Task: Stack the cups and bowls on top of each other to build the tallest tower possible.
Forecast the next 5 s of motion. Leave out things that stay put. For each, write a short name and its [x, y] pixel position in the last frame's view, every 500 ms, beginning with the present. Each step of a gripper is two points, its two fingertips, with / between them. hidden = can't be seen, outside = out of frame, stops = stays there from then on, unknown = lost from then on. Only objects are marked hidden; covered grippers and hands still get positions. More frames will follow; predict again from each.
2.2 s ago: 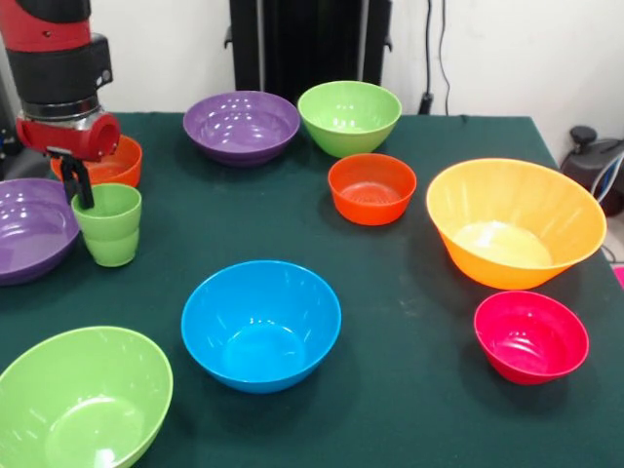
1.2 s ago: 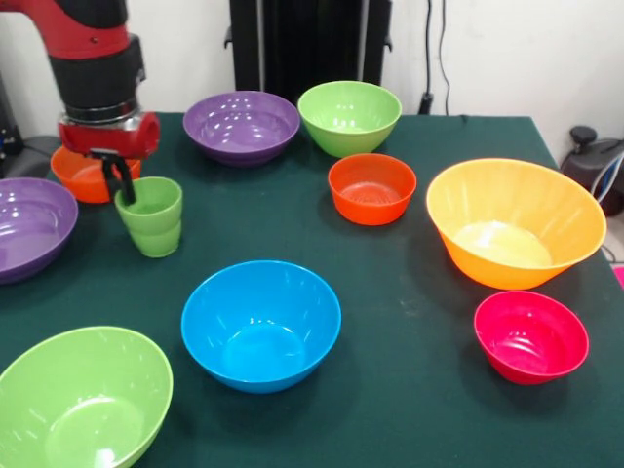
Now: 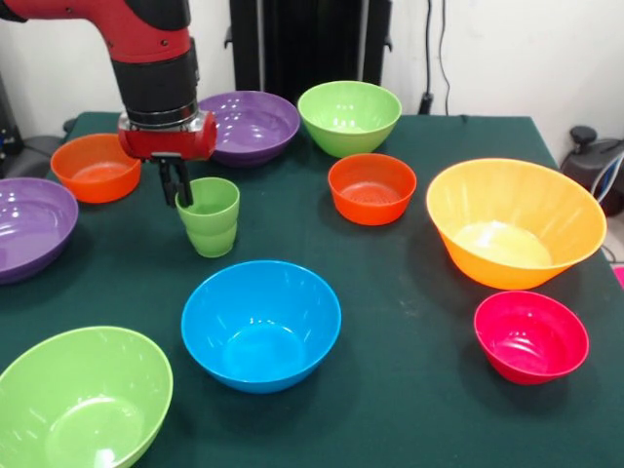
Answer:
green cup: [209, 215] [218, 218] [239, 228] [254, 246] [240, 264] [219, 281] [224, 287] [244, 272] [249, 231] [248, 198] [251, 199]
blue bowl: [261, 326] [261, 326] [261, 326] [261, 331] [259, 348] [259, 367] [264, 379] [270, 385] stops
gripper: [185, 205]/[185, 205] [190, 207]/[190, 207] [212, 222]/[212, 222] [232, 238]/[232, 238] [210, 264]/[210, 264] [185, 282]/[185, 282] [193, 285]/[193, 285] [215, 268]/[215, 268] [221, 218]/[221, 218] [222, 186]/[222, 186] [224, 190]/[224, 190]

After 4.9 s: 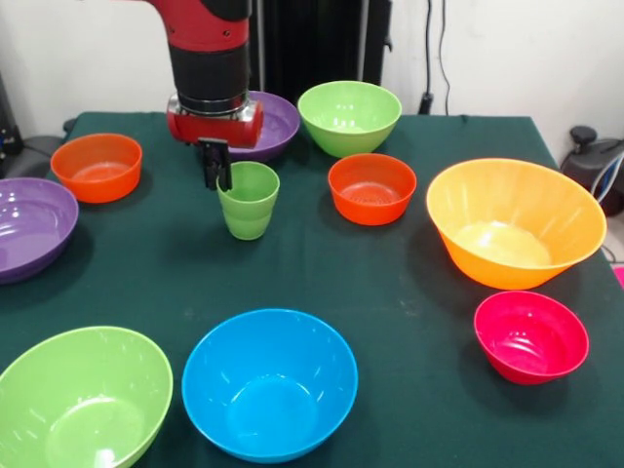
green cup: [248, 199] [263, 201] [288, 199] [276, 207] [267, 217] [269, 225] [284, 228] [284, 228] [284, 228] [279, 227] [263, 225]
gripper: [222, 189]/[222, 189] [237, 191]/[237, 191] [265, 191]/[265, 191] [253, 195]/[253, 195] [234, 210]/[234, 210] [242, 215]/[242, 215] [258, 217]/[258, 217] [275, 220]/[244, 216] [277, 221]/[246, 217] [267, 219]/[236, 215] [234, 210]/[202, 204]

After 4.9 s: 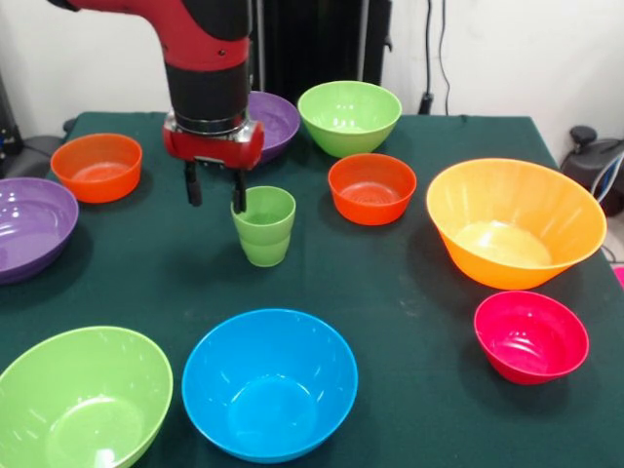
small orange bowl: [371, 188] [371, 188] [371, 188] [371, 188] [371, 188] [371, 188] [371, 188] [371, 188] [371, 188] [371, 188] [350, 185]
gripper: [235, 210]/[203, 205] [228, 209]/[196, 202] [234, 208]/[202, 201] [234, 172]/[202, 165] [243, 110]/[209, 103] [318, 100]/[283, 95] [370, 108]/[336, 105] [359, 133]/[328, 129] [340, 151]/[312, 145] [344, 179]/[317, 172] [361, 177]/[334, 169]

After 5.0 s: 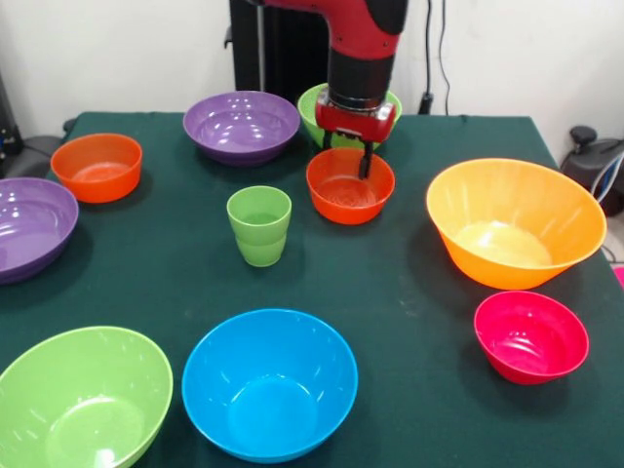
small orange bowl: [350, 185] [351, 186] [371, 189] [363, 189] [317, 167] [298, 133] [320, 134] [332, 137] [330, 147] [307, 156] [293, 157]
gripper: [359, 179]/[332, 171] [360, 176]/[333, 168] [344, 190]/[338, 188] [332, 192]/[329, 191] [283, 165]/[283, 165] [261, 132]/[261, 132] [284, 134]/[284, 134] [296, 137]/[296, 137] [295, 146]/[295, 146] [267, 159]/[267, 159] [256, 158]/[256, 158]

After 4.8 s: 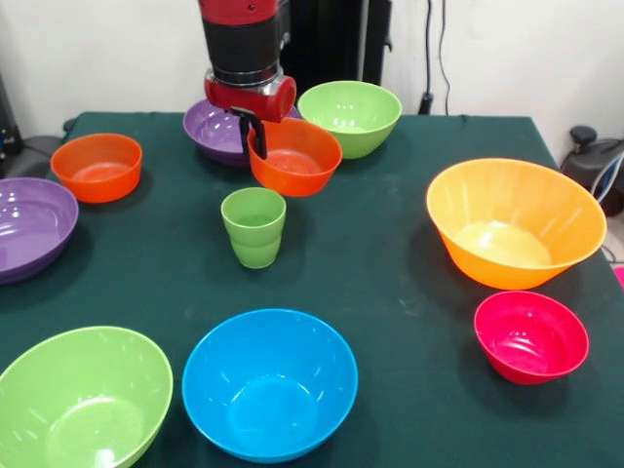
small orange bowl: [294, 157] [292, 157] [283, 156] [270, 134] [253, 111] [255, 117] [257, 134] [263, 162] [271, 176] [270, 179] [255, 165]
gripper: [259, 158]/[259, 158] [254, 159]/[254, 159] [250, 156]/[250, 156] [234, 135]/[234, 135] [218, 109]/[218, 109] [217, 115]/[217, 115] [220, 126]/[220, 126] [227, 160]/[227, 160] [235, 177]/[235, 177] [234, 181]/[234, 181] [228, 177]/[228, 177]

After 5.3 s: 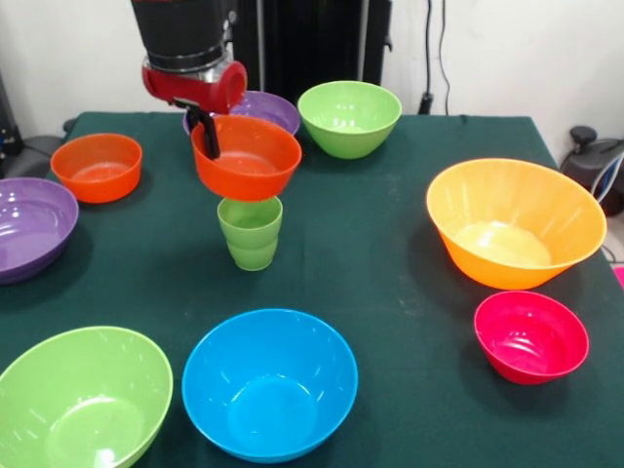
small orange bowl: [246, 157] [230, 151] [236, 153] [247, 155] [254, 161] [266, 171] [266, 179] [253, 184] [224, 184] [212, 181] [215, 170]
gripper: [208, 155]/[208, 155] [193, 150]/[193, 150] [202, 152]/[202, 152] [211, 155]/[211, 155] [218, 160]/[218, 160] [233, 171]/[233, 171] [242, 178]/[242, 178] [220, 182]/[220, 182] [182, 182]/[182, 182] [177, 181]/[177, 181] [180, 168]/[180, 168]

